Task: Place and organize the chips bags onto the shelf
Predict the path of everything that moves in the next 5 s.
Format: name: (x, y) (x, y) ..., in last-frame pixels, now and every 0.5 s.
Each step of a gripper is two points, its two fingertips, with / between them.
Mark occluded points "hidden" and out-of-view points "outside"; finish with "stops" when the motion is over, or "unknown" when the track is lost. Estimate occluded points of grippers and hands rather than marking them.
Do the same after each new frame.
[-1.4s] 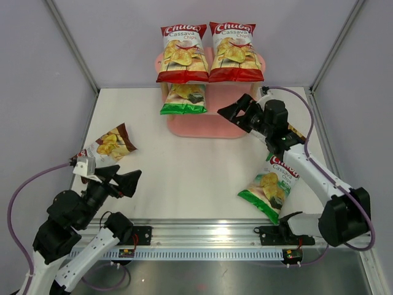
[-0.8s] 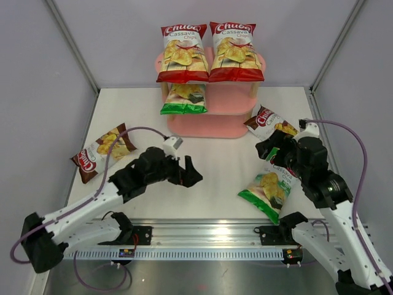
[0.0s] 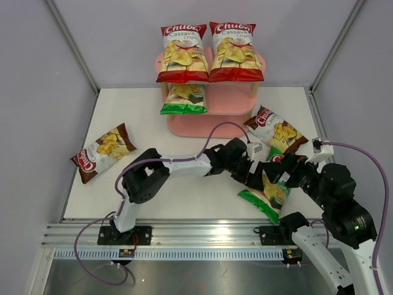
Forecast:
green chips bag: (271, 186) (259, 184) (246, 182) (228, 175) (188, 152) (189, 147) (196, 145) (200, 143) (204, 141) (212, 134) (223, 126)
robot's left gripper: (249, 182)/(263, 189) (256, 192)/(268, 197) (256, 197)/(258, 197) (224, 193)/(226, 193) (194, 172)/(196, 172) (194, 168)/(196, 168) (204, 170)/(206, 171) (210, 169)/(212, 170) (205, 171)/(212, 175) (175, 169)/(192, 171) (162, 173)/(180, 173)
robot's right gripper: (263, 164)/(282, 164) (258, 167)/(276, 166) (257, 168)/(275, 166) (250, 167)/(266, 168) (230, 172)/(236, 175) (215, 178)/(218, 177) (210, 171)/(213, 167) (215, 165)/(217, 163) (216, 163)/(219, 159) (219, 157)/(224, 155) (226, 143)/(229, 144)

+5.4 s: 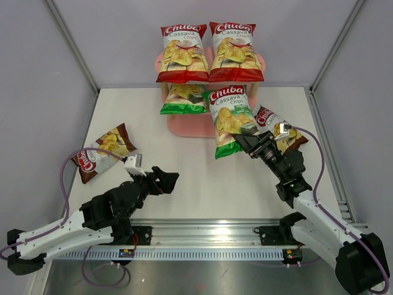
green chips bag: (233, 120) (236, 112) (236, 103) (235, 94) (234, 88) stops
robot's left gripper: (159, 173)/(177, 173) (155, 174)/(173, 174) (150, 175)/(168, 174) (145, 176)/(164, 175) (144, 176)/(163, 175) (144, 176)/(163, 175) (144, 176)/(163, 175) (144, 176)/(163, 175) (143, 176)/(162, 175) (142, 176)/(160, 175) (144, 177)/(164, 175)
robot's right gripper: (235, 134)/(237, 136) (238, 124)/(239, 128) (236, 112)/(238, 116) (234, 106)/(236, 110) (233, 95)/(234, 99) (231, 98)/(233, 103) (232, 96)/(238, 108) (234, 99)/(238, 109) (231, 98)/(233, 106) (232, 94)/(236, 109) (235, 102)/(240, 118)

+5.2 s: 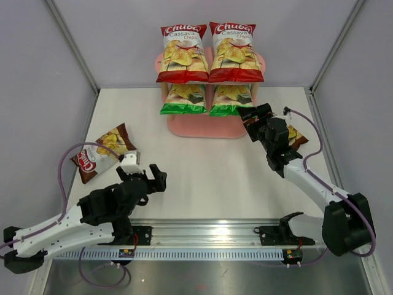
brown chips bag: (104, 153) (104, 153) (104, 153) (104, 153) (103, 153) (103, 151) (103, 149) (132, 148) (151, 152) (164, 157) (170, 158)
robot's left gripper: (143, 174)/(165, 173) (141, 166)/(162, 160) (102, 169)/(111, 149) (101, 179)/(102, 159) (97, 175)/(97, 155) (97, 171)/(96, 154) (95, 159)/(95, 155) (119, 153)/(120, 150) (135, 155)/(135, 154) (147, 159)/(147, 158) (152, 158)/(152, 157)
robot's right gripper: (239, 108)/(246, 123) (257, 134)/(269, 142) (246, 155)/(259, 157) (239, 162)/(250, 162) (239, 162)/(250, 162) (236, 158)/(248, 159) (236, 156)/(248, 158) (237, 156)/(248, 158) (225, 158)/(232, 163) (206, 160)/(211, 171) (187, 161)/(195, 172)

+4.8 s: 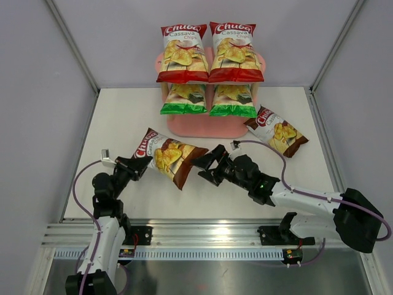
brown chips bag: (170, 157) (170, 158) (171, 156) (170, 151) (175, 155) (192, 164) (209, 148) (209, 141) (210, 136) (206, 133) (202, 122)
robot's left gripper: (151, 157)/(151, 156) (153, 158)/(153, 157) (153, 157)/(153, 157) (151, 154)/(152, 154) (156, 160)/(158, 160) (146, 173)/(155, 163) (140, 171)/(153, 163) (142, 169)/(155, 164) (142, 167)/(156, 162) (135, 162)/(152, 159) (134, 163)/(151, 160)
robot's right gripper: (191, 161)/(199, 172) (183, 159)/(191, 168) (183, 155)/(190, 164) (182, 155)/(185, 158) (187, 162)/(189, 163) (202, 171)/(204, 171) (216, 153)/(218, 155) (215, 149)/(218, 151) (216, 141)/(218, 143) (213, 142)/(217, 148) (206, 133)/(208, 138)

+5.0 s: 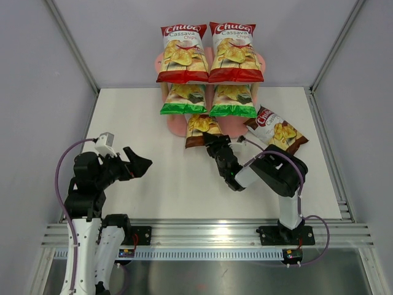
brown chips bag: (202, 122) (194, 118) (190, 115) stops
robot's left gripper: (134, 163)/(151, 160) (132, 162)/(150, 160) (133, 162)/(151, 161) (133, 162)/(152, 161) (133, 162)/(152, 162) (133, 162)/(151, 161) (139, 163)/(155, 159) (175, 165)/(192, 161) (229, 150)/(247, 144) (256, 150)/(275, 145) (264, 156)/(282, 151)
robot's right gripper: (205, 132)/(207, 137) (195, 128)/(198, 133) (190, 126)/(193, 132) (191, 124)/(194, 130) (193, 124)/(199, 134) (211, 137)/(219, 149) (240, 141)/(253, 153) (278, 145)/(293, 153) (289, 160)/(306, 168) (298, 165)/(314, 173) (298, 170)/(312, 176)

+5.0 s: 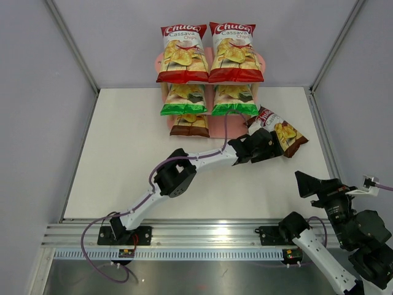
brown chips bag: (276, 131) (276, 131) (276, 131) (276, 131) (272, 135) (249, 153) (212, 162) (191, 160) (195, 160) (203, 158) (216, 159)
robot's left gripper: (264, 157)/(283, 151) (271, 155)/(288, 148) (277, 154)/(292, 147) (281, 152)/(291, 147) (280, 157)/(280, 157) (265, 168)/(265, 168) (231, 168)/(231, 168) (209, 166)/(209, 166) (216, 171)/(216, 171) (222, 176)/(223, 177) (208, 176)/(219, 188)
robot's right gripper: (298, 171)/(312, 177) (298, 173)/(312, 179) (296, 175)/(309, 179) (294, 178)/(306, 181) (296, 178)/(308, 180) (299, 175)/(311, 179) (264, 166)/(276, 172) (228, 163)/(234, 176) (217, 154)/(219, 169) (219, 157)/(220, 166) (228, 161)/(229, 165)

